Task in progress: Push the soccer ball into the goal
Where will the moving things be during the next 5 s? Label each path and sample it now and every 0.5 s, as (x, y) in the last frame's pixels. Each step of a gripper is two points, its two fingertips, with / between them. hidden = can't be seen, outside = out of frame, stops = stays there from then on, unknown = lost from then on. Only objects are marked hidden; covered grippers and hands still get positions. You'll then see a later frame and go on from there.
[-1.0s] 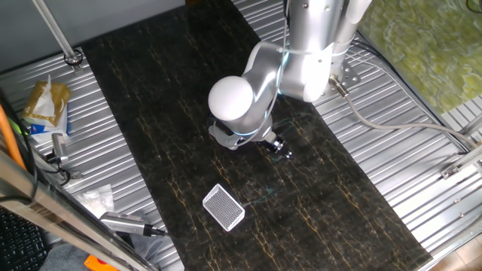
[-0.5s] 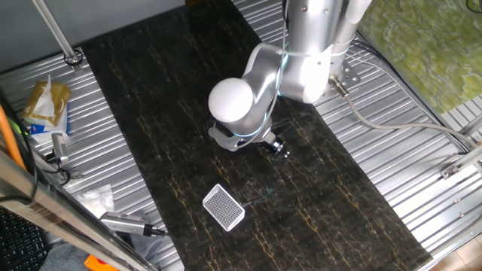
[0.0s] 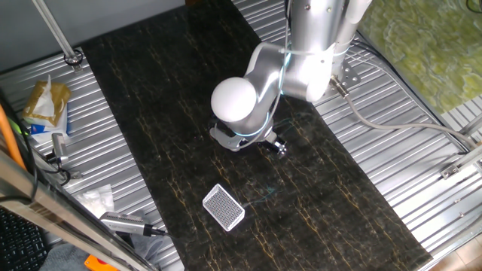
gripper: (280, 151)/(268, 143) (275, 150)/(267, 146) (262, 154)/(254, 149) (256, 168)/(248, 162) (249, 178)/(242, 172) (245, 183)/(238, 177) (244, 187)/(237, 180) (243, 189)/(236, 183) (242, 190)/(234, 184) stops

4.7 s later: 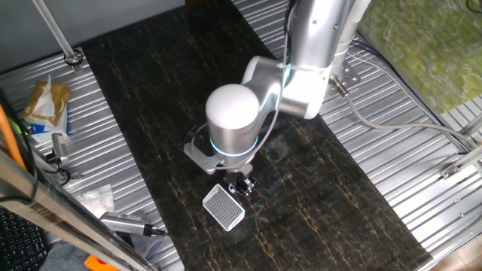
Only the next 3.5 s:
small black and white soccer ball: (233, 187) (231, 188) (229, 189) (228, 189) (227, 191) (227, 195) (228, 201) (228, 202)
gripper: (240, 192)/(233, 185) (239, 192)/(231, 186) (235, 195)/(228, 188) (234, 198)/(227, 191) (234, 198)/(226, 191) (234, 198)/(226, 191) (236, 200)/(224, 189) (237, 199)/(223, 187)

